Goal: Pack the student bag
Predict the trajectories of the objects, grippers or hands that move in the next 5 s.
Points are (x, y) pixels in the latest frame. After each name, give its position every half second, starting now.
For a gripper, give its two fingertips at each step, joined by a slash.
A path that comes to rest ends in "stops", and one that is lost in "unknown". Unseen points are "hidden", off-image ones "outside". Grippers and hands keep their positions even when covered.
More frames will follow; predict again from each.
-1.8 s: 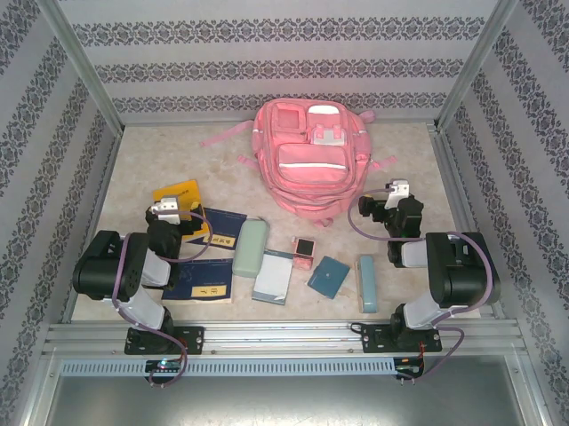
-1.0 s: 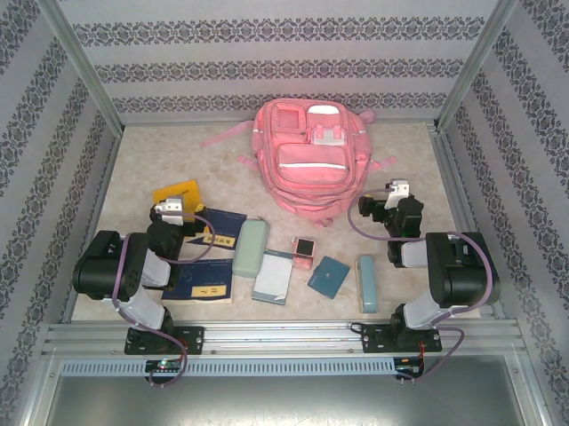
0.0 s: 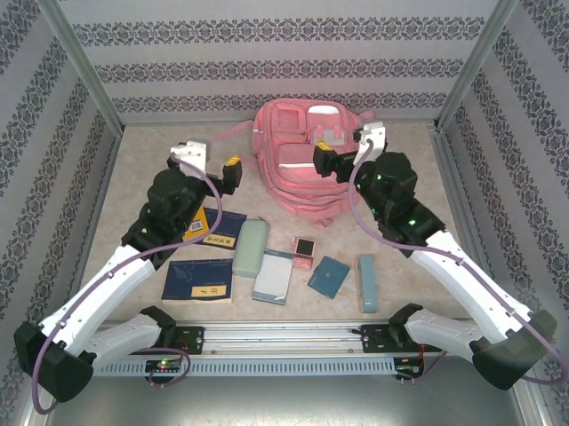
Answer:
pink backpack: (311, 158) (311, 158) (311, 158) (311, 158) (310, 157) (308, 154) (293, 159) (279, 164) (273, 166) stops
robot's left gripper: (196, 149)/(233, 157) (221, 177)/(253, 179) (233, 176)/(265, 174) (237, 189)/(268, 188) (238, 191)/(268, 189) (239, 191)/(269, 189) (233, 190)/(264, 186) (214, 190)/(247, 186) (221, 200)/(253, 201) (227, 196)/(256, 183) (230, 183)/(253, 163)
robot's right gripper: (321, 143)/(358, 136) (324, 169)/(357, 166) (327, 176)/(360, 175) (345, 174)/(367, 191) (348, 174)/(359, 193) (347, 184)/(348, 184) (325, 177)/(325, 178) (283, 191)/(291, 204) (308, 186)/(322, 191) (321, 185)/(331, 189) (340, 198)/(350, 203)

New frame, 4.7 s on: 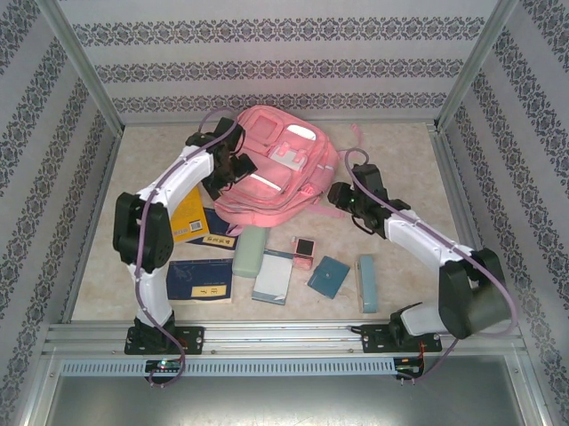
robot's left gripper: (223, 193)/(248, 175) (233, 189)/(255, 169) (244, 189)/(246, 187) (248, 177)/(248, 177) (246, 165)/(247, 164) (247, 157)/(247, 157) (246, 158)/(247, 158) (245, 158)/(245, 158) (245, 159)/(245, 159) (243, 169)/(244, 168) (244, 170)/(244, 170)
robot's right gripper: (333, 192)/(342, 196) (343, 199)/(354, 203) (340, 201)/(350, 204) (320, 195)/(330, 195) (311, 177)/(321, 175) (320, 209)/(328, 207) (318, 205)/(326, 202) (312, 208)/(321, 204) (316, 204)/(318, 204) (310, 213)/(312, 212) (297, 217)/(298, 216)

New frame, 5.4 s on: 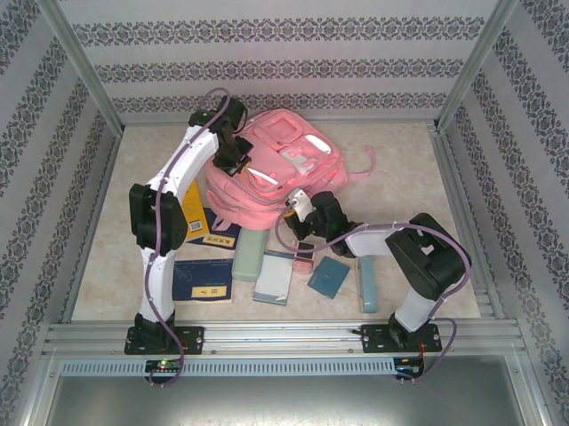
pink backpack: (274, 169) (281, 170) (286, 170) (288, 170) (292, 168) (288, 168) (285, 170) (284, 174) (281, 179) (278, 184) (278, 186)
robot's left gripper: (245, 168)/(245, 168) (246, 171)/(252, 166) (224, 172)/(237, 167) (215, 189)/(228, 181) (231, 188)/(233, 187) (227, 179)/(227, 179) (228, 180)/(229, 179) (225, 178)/(226, 178) (226, 181)/(226, 181) (208, 194)/(216, 188) (207, 214)/(217, 211)
robot's right gripper: (285, 216)/(287, 214) (282, 220)/(283, 219) (295, 216)/(297, 215) (298, 215)/(299, 213) (302, 213)/(303, 211) (298, 214)/(299, 212) (292, 219)/(293, 218) (280, 223)/(281, 221) (278, 229)/(280, 227) (260, 247)/(266, 241) (280, 200)/(285, 198)

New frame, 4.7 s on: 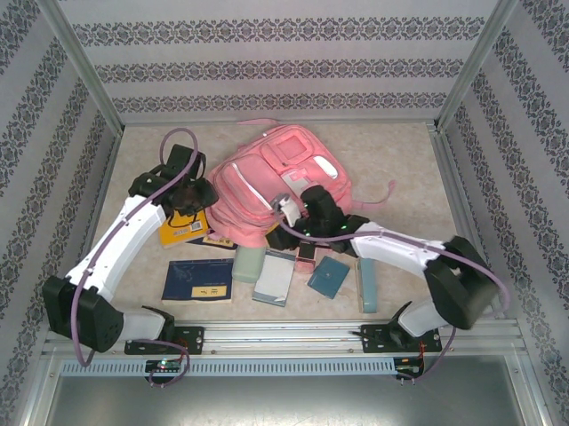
robot's left gripper: (203, 202)/(212, 198) (207, 219)/(217, 217) (207, 226)/(217, 224) (207, 226)/(217, 225) (216, 223)/(226, 222) (242, 221)/(253, 223) (244, 220)/(257, 223) (244, 223)/(257, 226) (246, 222)/(253, 224) (247, 221)/(248, 221) (234, 220)/(234, 220)
robot's right gripper: (264, 238)/(269, 232) (270, 188)/(277, 186) (256, 204)/(262, 203) (253, 206)/(255, 206) (259, 186)/(259, 186) (261, 170)/(262, 170) (264, 162)/(264, 162) (263, 158)/(264, 158) (264, 158)/(264, 159) (266, 160)/(266, 160) (270, 170)/(271, 171)

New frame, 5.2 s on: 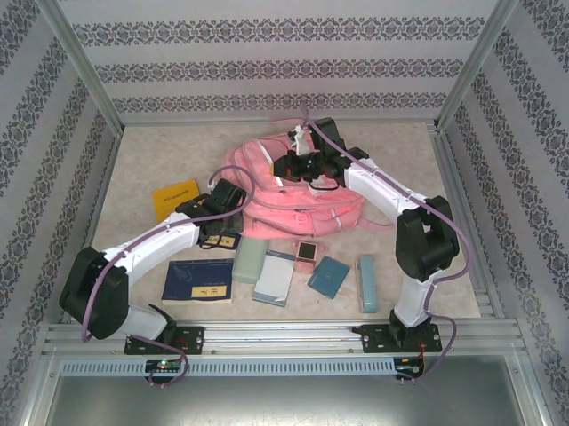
pink backpack: (291, 187) (290, 187) (288, 187) (286, 186) (286, 186) (286, 186) (286, 186) (286, 188) (287, 189) (288, 190) (300, 195)
robot's left gripper: (231, 220)/(231, 220) (239, 230)/(249, 230) (241, 222)/(252, 223) (246, 222)/(250, 223) (247, 224)/(249, 224) (247, 224)/(250, 224) (249, 225)/(249, 225) (243, 225)/(243, 225) (234, 222)/(234, 222) (228, 210)/(228, 210) (252, 224)/(253, 224)
robot's right gripper: (271, 173)/(272, 173) (269, 170)/(269, 170) (266, 165)/(267, 166) (264, 165)/(265, 165) (266, 164)/(266, 164) (266, 164)/(266, 164) (266, 163)/(266, 164) (269, 170)/(269, 170) (271, 174)/(271, 174) (272, 174)/(273, 174) (274, 160)/(287, 160)

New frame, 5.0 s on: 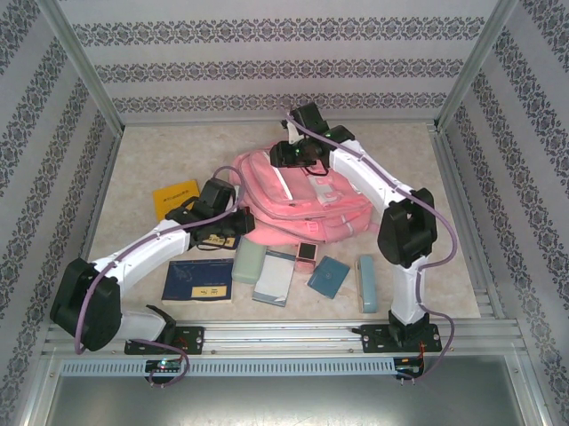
pink backpack: (300, 195) (313, 182) (326, 174) (330, 173) (330, 175) (331, 176) (335, 176) (335, 177) (334, 179) stops
robot's left gripper: (253, 224)/(253, 224) (278, 221)/(279, 221) (306, 207)/(307, 207) (309, 211)/(310, 211) (309, 217)/(309, 217) (299, 219)/(300, 219) (297, 216)/(297, 216) (293, 220)/(293, 220) (291, 224)/(293, 224) stops
robot's right gripper: (274, 160)/(288, 160) (318, 170)/(327, 173) (327, 205)/(334, 220) (334, 193)/(336, 208) (337, 201)/(338, 202) (332, 201)/(333, 201) stops

